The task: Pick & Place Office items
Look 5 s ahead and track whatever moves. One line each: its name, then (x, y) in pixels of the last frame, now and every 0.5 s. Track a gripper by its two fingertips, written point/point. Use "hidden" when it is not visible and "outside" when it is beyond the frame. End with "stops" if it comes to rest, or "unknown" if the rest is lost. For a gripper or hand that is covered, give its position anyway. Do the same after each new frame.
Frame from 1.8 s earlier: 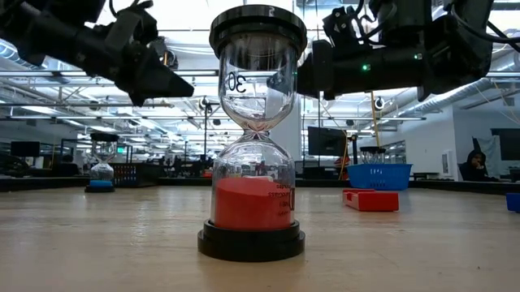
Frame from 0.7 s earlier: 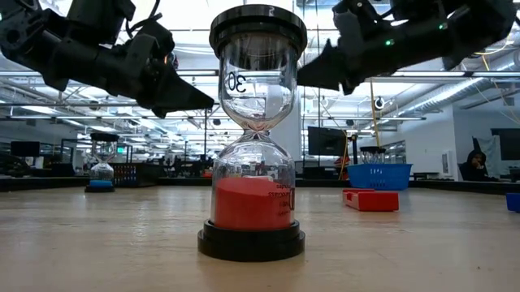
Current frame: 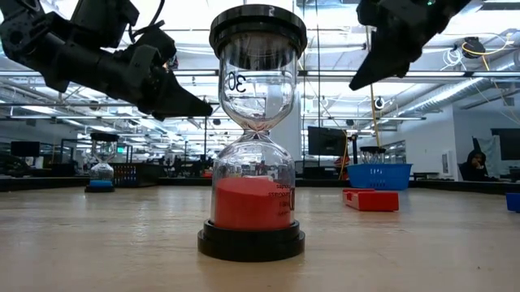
robot's left gripper: (212, 112)/(212, 111) (212, 114)/(212, 113) (212, 115)/(212, 114) (212, 116)/(212, 115) (210, 117)/(210, 116) (209, 115)/(209, 115) (204, 110)/(204, 109) (201, 115)/(201, 114) (220, 119)/(219, 118) (216, 135)/(215, 135) (215, 136)/(215, 136)
robot's right gripper: (350, 87)/(350, 87) (370, 89)/(370, 89) (386, 73)/(385, 74) (402, 71)/(402, 72) (402, 85)/(401, 86) (378, 94)/(377, 97) (398, 96)/(391, 104) (398, 117)/(394, 120) (317, 122)/(314, 126) (257, 154)/(254, 158) (252, 189)/(248, 190)

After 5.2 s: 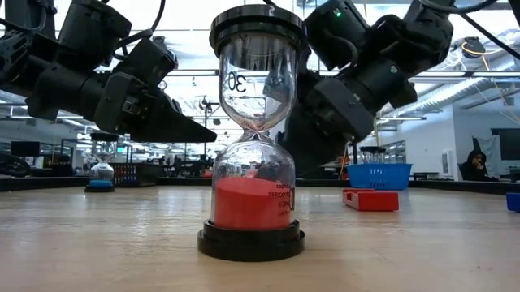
small red block: (255, 182) (350, 100) hidden hidden hidden hidden hidden hidden hidden hidden hidden
robot's left gripper: (215, 138)/(214, 137) (213, 143)/(212, 143) (213, 145)/(212, 144) (212, 147)/(211, 147) (212, 148)/(211, 148) (212, 148)/(211, 148) (213, 148)/(213, 149) (213, 149)/(212, 149) (213, 150)/(212, 150) (213, 149)/(212, 149) (207, 130)/(206, 130)
robot's right gripper: (252, 185)/(251, 187) (338, 102)/(338, 111) (493, 79)/(490, 96) outside outside outside outside outside outside (450, 115)/(450, 114) (358, 110)/(358, 110)

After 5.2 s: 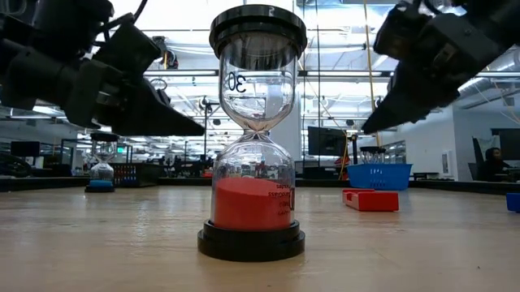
flat red plastic case: (370, 200) (370, 200) (370, 200) (370, 198) (368, 194) (375, 196) (381, 199) (346, 172) (292, 127) (278, 18) (277, 15)
robot's left gripper: (203, 131)/(202, 131) (200, 142)/(200, 142) (200, 142)/(200, 142) (200, 143)/(200, 142) (200, 143)/(200, 143) (200, 143)/(200, 143) (199, 147)/(198, 147) (199, 147)/(198, 147) (206, 129)/(205, 128) (238, 52)/(239, 22) (277, 16)/outside
robot's right gripper: (362, 127)/(362, 127) (366, 157)/(368, 160) (364, 161)/(373, 166) (354, 184)/(367, 184) (345, 195)/(358, 189) (373, 158)/(370, 156) (395, 182)/(365, 178) (395, 210)/(374, 205) (307, 147)/(301, 149) (281, 27)/(278, 44) (281, 22)/(277, 39)

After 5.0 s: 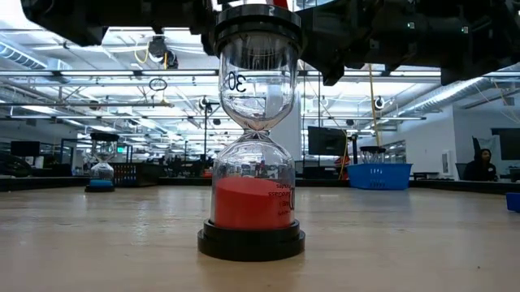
flat red plastic case: (277, 15) (277, 15) (275, 14) (235, 2) (158, 61) (129, 125) (126, 154) (127, 172) stops
robot's left gripper: (276, 17)/outside (285, 1)/outside outside outside (156, 62)/(164, 56) (132, 131)/(144, 130) (130, 155)/(142, 157) (122, 158)/(142, 162) (139, 131)/(149, 132) (188, 97)/(188, 96) (203, 100)/(203, 100)
robot's right gripper: (281, 22)/(277, 39) (281, 19)/(277, 37) (282, 18)/(276, 44) (279, 49)/(278, 72) (280, 89)/(284, 95) (280, 80)/(281, 82) (279, 78)/(280, 80) (279, 78)/(279, 80) (279, 78)/(279, 80) (278, 77)/(278, 79) (279, 88)/(280, 90)

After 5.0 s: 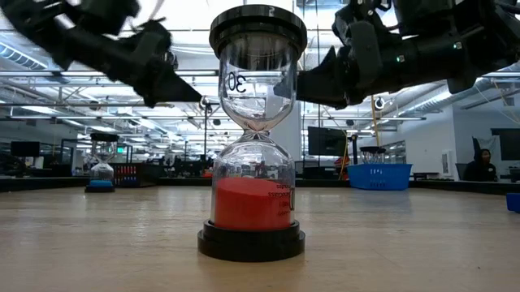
hourglass with red sand: (255, 135) (255, 135) (255, 135) (255, 135) (255, 135) (257, 135) (281, 140) (339, 151) (397, 161) (401, 166) (402, 167)
robot's left gripper: (202, 99)/(202, 99) (176, 101)/(176, 101) (175, 103)/(174, 103) (174, 107)/(174, 107) (174, 109)/(173, 109) (173, 112)/(173, 112) (173, 112)/(173, 112) (172, 116)/(171, 115) (172, 106)/(172, 106) (174, 101)/(173, 100) (173, 105)/(172, 105)
robot's right gripper: (279, 90)/(280, 92) (292, 117)/(292, 117) (285, 31)/(285, 32) outside/(272, 48) outside/(235, 55) (222, 30)/(210, 88) (239, 10)/(229, 57) (328, 87)/(336, 92) (382, 147)/(393, 148) (386, 156)/(399, 157) (390, 119)/(409, 121)

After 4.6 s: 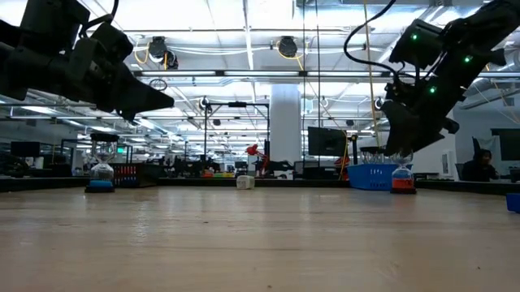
hourglass with red sand: (402, 167) (402, 167) (402, 167) (402, 167) (400, 158) (386, 127) (388, 150) (392, 166) stops
robot's left gripper: (174, 102)/(173, 101) (173, 103)/(173, 102) (178, 116)/(177, 115) (181, 120)/(181, 120) stops
robot's right gripper: (385, 154)/(400, 156) (398, 120)/(416, 120) (389, 136)/(407, 137) (397, 153)/(410, 152) (392, 147)/(400, 148) (384, 117)/(396, 116) (380, 142)/(391, 140) (383, 156)/(394, 154) (371, 143)/(389, 142) (358, 143)/(375, 143) (359, 147)/(374, 146)

